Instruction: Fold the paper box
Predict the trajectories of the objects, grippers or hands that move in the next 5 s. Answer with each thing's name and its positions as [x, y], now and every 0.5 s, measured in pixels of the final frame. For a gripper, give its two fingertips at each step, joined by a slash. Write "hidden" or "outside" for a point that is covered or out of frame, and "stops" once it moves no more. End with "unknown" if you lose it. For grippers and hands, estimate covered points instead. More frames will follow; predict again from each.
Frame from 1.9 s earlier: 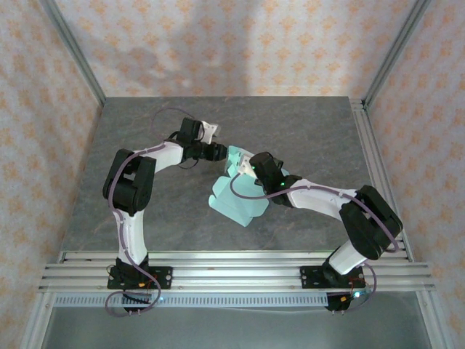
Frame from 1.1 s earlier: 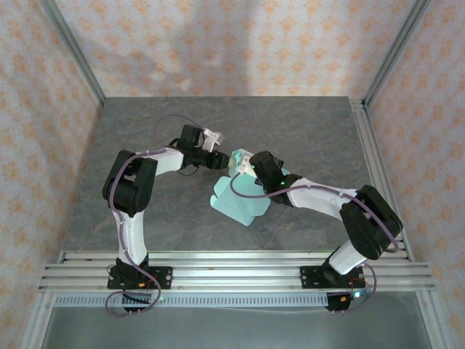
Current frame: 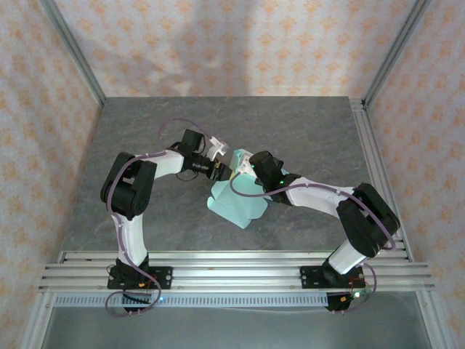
robot's left gripper: [228, 170]/[234, 175] [230, 163]/[236, 168] [230, 165]/[235, 169] [230, 166]/[235, 170] [229, 166]/[234, 170] [227, 168]/[232, 172] [226, 168]/[232, 171] [225, 168]/[232, 171] [226, 165]/[230, 166] stops
robot's right gripper: [266, 162]/[266, 162] [266, 162]/[266, 161] [265, 161]/[265, 161] [263, 158]/[263, 158] [263, 158]/[263, 158] [261, 158]/[261, 158] [257, 160]/[257, 160] [257, 161]/[257, 161] [256, 162]/[256, 162] [246, 174]/[252, 158] [239, 168]/[258, 154]

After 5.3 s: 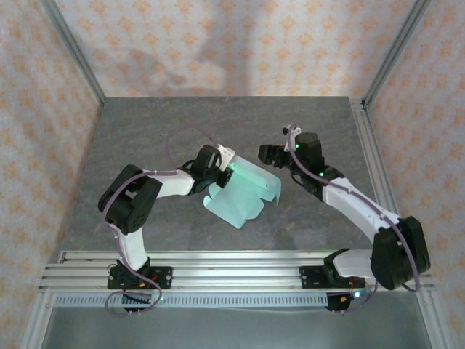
mint green paper box: [243, 190] [243, 191] [244, 191] [244, 191] [244, 190] [241, 188] [241, 185] [238, 184] [240, 176] [240, 164] [241, 157]
robot's left gripper: [230, 170]/[230, 171] [231, 169]/[232, 170] [234, 169]/[236, 171] [234, 167]/[237, 169] [236, 167]/[237, 168] [234, 167]/[235, 168] [239, 161]/[240, 161] [236, 160]/[237, 160] [228, 160]/[229, 160] [220, 151]/[220, 150] [223, 149]/[224, 148]
robot's right gripper: [261, 148]/[276, 148] [255, 156]/[265, 161] [241, 158]/[250, 163] [241, 158]/[248, 161] [241, 157]/[248, 160] [258, 145]/[266, 149] [245, 157]/[251, 158] [242, 154]/[248, 155] [265, 137]/[277, 141] [282, 149]/[291, 156] [265, 136]/[269, 144]

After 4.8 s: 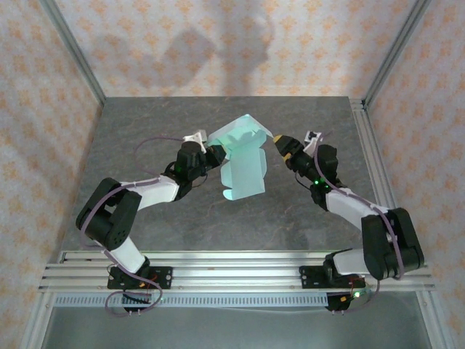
mint green paper box: [241, 157] [241, 156] [242, 156] [243, 158] [244, 160] [241, 160] [234, 163] [233, 165] stops
robot's left gripper: [223, 149]/[224, 148] [224, 148]/[225, 148] [224, 147]/[225, 146] [224, 150]/[225, 149] [224, 151]/[225, 150] [221, 151]/[222, 151] [211, 155]/[212, 155] stops
robot's right gripper: [275, 139]/[279, 147] [261, 139]/[263, 144] [260, 138]/[262, 143] [258, 146]/[258, 147] [260, 148]/[260, 148] [270, 140]/[277, 145] [246, 119]/[258, 121] [235, 130]/[245, 131] [238, 136]/[241, 136] stops

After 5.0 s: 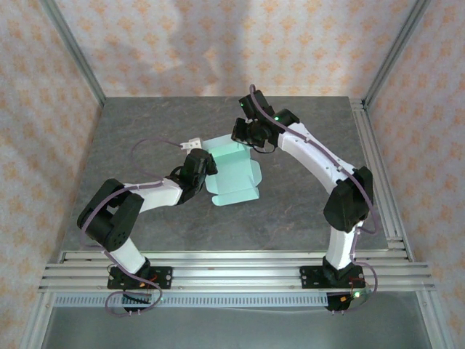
mint green paper box: [232, 168] [232, 169] [238, 169] [244, 167] stops
robot's left gripper: [208, 156]/[209, 156] [208, 157]/[209, 157] [214, 156]/[215, 156] [226, 153]/[227, 153] stops
robot's right gripper: [236, 137]/[240, 138] [233, 135]/[241, 138] [273, 124]/[285, 127] [277, 136]/[285, 135] [259, 148]/[265, 146] [252, 151]/[257, 149] [252, 142]/[255, 140] [256, 135]/[256, 135] [253, 133]/[259, 129] [257, 128]/[258, 128] [256, 127]/[257, 126]

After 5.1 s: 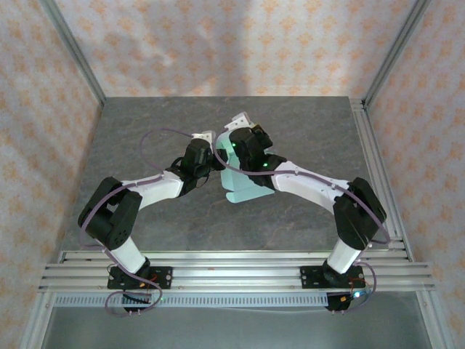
mint green paper box: [245, 164] [244, 166] [243, 165] [232, 166] [222, 167] [213, 167] [211, 167] [211, 167] [228, 165] [234, 163] [234, 162]
robot's left gripper: [225, 153]/[226, 153] [226, 152]/[227, 151] [225, 152]/[226, 152] [204, 170]/[204, 169] [201, 184]/[202, 183] [205, 202]/[209, 181] [189, 192]/[200, 168] [185, 178]/[199, 158] [209, 187]/[219, 165] [217, 187]/[231, 168] [169, 154]/[195, 147]
robot's right gripper: [255, 127]/[256, 126] [252, 140]/[265, 132] [252, 151]/[271, 138] [257, 147]/[276, 140] [257, 145]/[276, 139] [258, 147]/[277, 141] [254, 149]/[273, 142] [248, 151]/[267, 145] [249, 148]/[267, 143] [273, 137]/[294, 137] [261, 159]/[278, 164]

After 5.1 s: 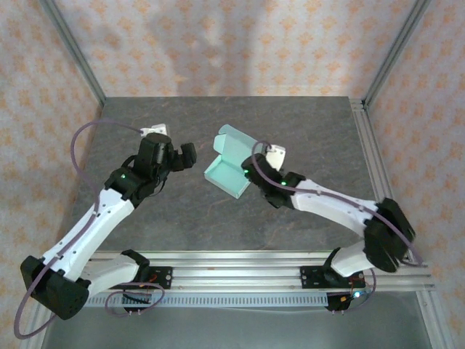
robot's left gripper: [161, 153]/[189, 148] [151, 160]/[180, 156] [148, 159]/[178, 155] [149, 160]/[178, 156] [150, 161]/[179, 157] [151, 162]/[180, 158] [169, 162]/[196, 162] [200, 136]/[218, 146] [202, 138]/[222, 150] stops
robot's right gripper: [254, 164]/[270, 169] [242, 170]/[252, 174] [243, 174]/[248, 176] [240, 173]/[252, 177] [236, 176]/[248, 180] [252, 179]/[262, 182] [252, 176]/[269, 175] [265, 160]/[281, 153] [263, 150]/[272, 143] [263, 152]/[265, 150] [263, 153]/[265, 152]

